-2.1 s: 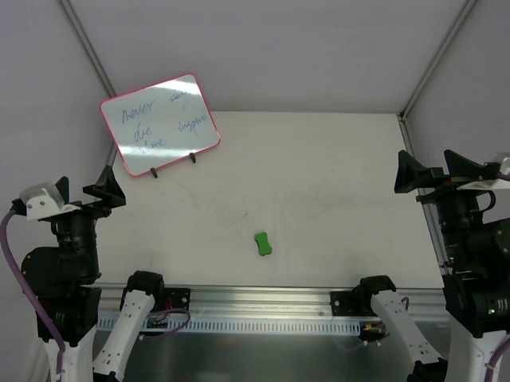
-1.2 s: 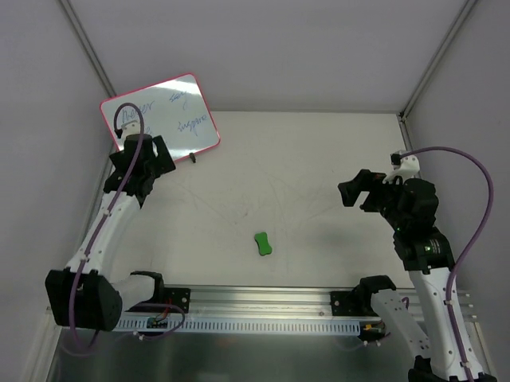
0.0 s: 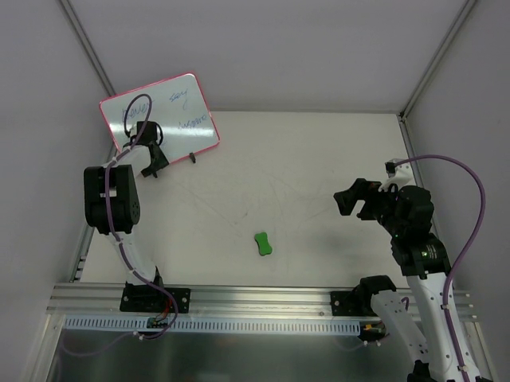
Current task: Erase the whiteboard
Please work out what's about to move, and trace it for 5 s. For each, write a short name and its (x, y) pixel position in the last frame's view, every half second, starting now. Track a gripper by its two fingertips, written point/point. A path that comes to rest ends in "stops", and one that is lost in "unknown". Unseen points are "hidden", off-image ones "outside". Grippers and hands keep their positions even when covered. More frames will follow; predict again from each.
pink-framed whiteboard: (160, 124) (160, 123) (185, 127) (195, 134) (201, 135) (201, 135) (201, 135) (201, 135) (201, 135) (201, 135) (200, 130)
wire stand with black feet: (166, 149) (167, 148) (193, 152) (206, 157) (212, 158) stops
robot's left gripper: (150, 172)/(160, 167) (155, 170)/(157, 169) (183, 175)/(186, 173) (203, 183)/(205, 181) (202, 189)/(221, 175) (154, 150)/(180, 139) (137, 139)/(156, 132) (146, 134)/(154, 130) (152, 131)/(155, 129) (155, 129)/(156, 129) (153, 121)/(154, 121)
robot's right gripper: (336, 194)/(362, 195) (336, 194)/(363, 195) (338, 194)/(365, 194) (338, 194)/(365, 195) (338, 196)/(365, 196) (335, 200)/(361, 196) (322, 209)/(344, 199) (319, 210)/(340, 199) stops

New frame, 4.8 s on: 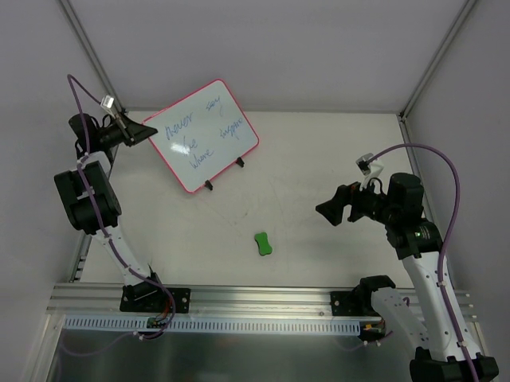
pink-framed whiteboard: (201, 135) (199, 122) (208, 132) (230, 169) (235, 176) (241, 180) (243, 180) (244, 180) (245, 180) (243, 178) (242, 176)
green bone-shaped eraser: (263, 244) (263, 244) (263, 244) (263, 244) (263, 244) (263, 244) (264, 243) (257, 215) (249, 180) (235, 177) (217, 183)
robot's left gripper: (155, 128)/(156, 128) (149, 111)/(149, 111) (167, 119)/(168, 119) (190, 155)/(190, 155) (193, 171)/(193, 171) (199, 180)/(200, 180) (202, 184)/(202, 184) stops
robot's right gripper: (317, 207)/(337, 196) (318, 209)/(338, 197) (306, 216)/(326, 202) (271, 236)/(290, 223) (257, 239)/(274, 230) (256, 242)/(271, 236) (261, 242)/(269, 239) (264, 225)/(270, 223) (250, 181)/(255, 179) (237, 166)/(242, 164) (212, 187)/(216, 184)

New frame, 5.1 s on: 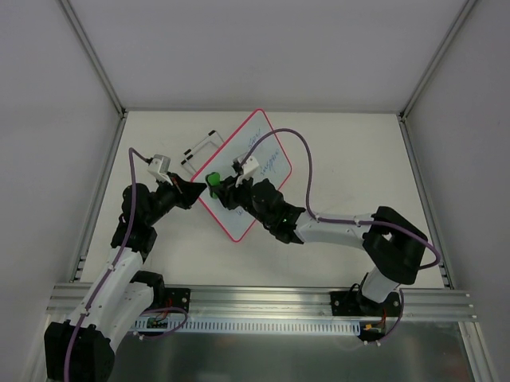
green bone-shaped eraser: (214, 185) (251, 161) (220, 173) (245, 174) (216, 187) (245, 202) (242, 194) (238, 184) (265, 204) (243, 192) (252, 199)
robot's right gripper: (214, 185)/(219, 183) (251, 160)/(256, 159) (218, 174)/(223, 172) (246, 174)/(251, 173) (210, 189)/(215, 188) (247, 203)/(252, 203) (239, 191)/(244, 191) (241, 185)/(246, 186) (263, 203)/(267, 204) (237, 188)/(241, 188) (252, 199)/(256, 200)

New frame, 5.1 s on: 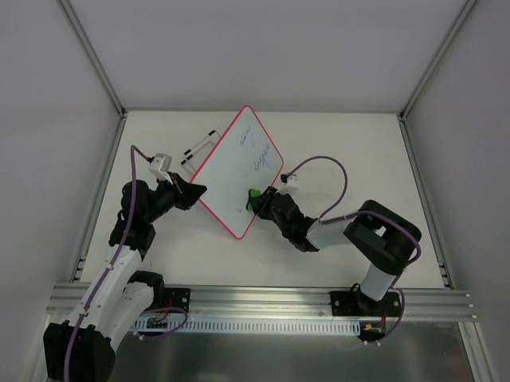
pink-framed whiteboard: (237, 172) (234, 170) (241, 179) (250, 192) (251, 195) (252, 195) (253, 195) (251, 194) (251, 195) (248, 193) (245, 189)
green bone-shaped eraser: (253, 200) (235, 207) (240, 178) (253, 140) (267, 159) (260, 154) (261, 150) (256, 153) (267, 154) (276, 175) (268, 182)
robot's left gripper: (205, 187)/(207, 187) (204, 184)/(205, 184) (208, 191)/(209, 192) (212, 204)/(213, 204) (212, 207)/(213, 208) (213, 208)/(213, 208) (213, 209)/(213, 209) (212, 210)/(213, 210) (212, 210)/(213, 210) (211, 209)/(212, 210) (211, 205)/(212, 205)
robot's right gripper: (251, 200)/(255, 200) (229, 210)/(233, 210) (243, 178)/(248, 177) (253, 137)/(258, 138) (276, 163)/(281, 164) (243, 156)/(248, 155) (276, 149)/(281, 150) (255, 155)/(260, 155) (269, 146)/(274, 146) (281, 183)/(286, 184) (265, 185)/(270, 186)

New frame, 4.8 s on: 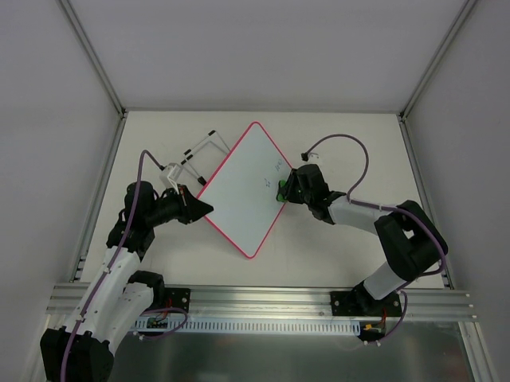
pink-framed whiteboard: (246, 190) (245, 188) (246, 189) (247, 191) (249, 192) (247, 191) (249, 193) (249, 193) (252, 195) (245, 186) (236, 172)
green bone-shaped eraser: (282, 191) (252, 173) (260, 165) (267, 158) (278, 158) (294, 180) (280, 161) (288, 169) (308, 180) (330, 197) (339, 209)
robot's left gripper: (212, 207)/(213, 207) (211, 205)/(212, 205) (211, 205)/(212, 206) (212, 205)/(213, 206) (212, 208)/(213, 208) (212, 208)/(213, 208) (213, 208)/(214, 209) (213, 209)/(214, 209) (212, 208)/(213, 209) (208, 201)/(209, 201) (203, 183)/(204, 183)
robot's right gripper: (281, 190)/(286, 191) (251, 172)/(256, 172) (280, 182)/(285, 183) (275, 159)/(279, 160) (278, 157)/(282, 158) (293, 179)/(297, 180) (271, 147)/(276, 148) (294, 176)/(299, 177) (298, 177)/(302, 178) (337, 197)/(342, 199) (332, 200)/(356, 211)

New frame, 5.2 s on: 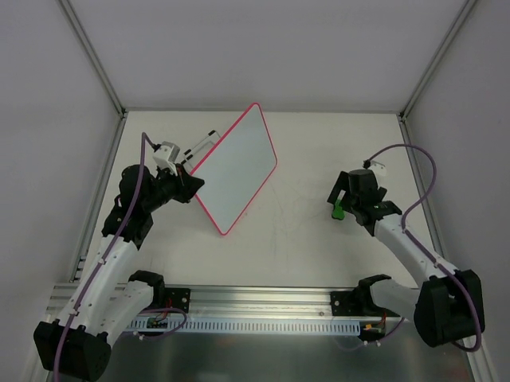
pink-framed whiteboard: (233, 168) (229, 160) (228, 158) (226, 153) (225, 136) (219, 131) (214, 126) (213, 126) (216, 131) stops
robot's left gripper: (201, 178)/(202, 178) (200, 154)/(201, 155) (200, 138)/(201, 139) (201, 122)/(202, 122) (199, 104)/(201, 104) (195, 87)/(196, 87) (186, 90)/(187, 90) (184, 98)/(185, 98) (189, 100)/(190, 100) (189, 101)/(190, 101) (185, 109)/(186, 109)
robot's right gripper: (334, 195)/(360, 206) (336, 204)/(362, 212) (335, 205)/(361, 213) (334, 207)/(360, 215) (333, 208)/(359, 215) (330, 210)/(356, 216) (330, 214)/(356, 218) (329, 215)/(355, 220) stops

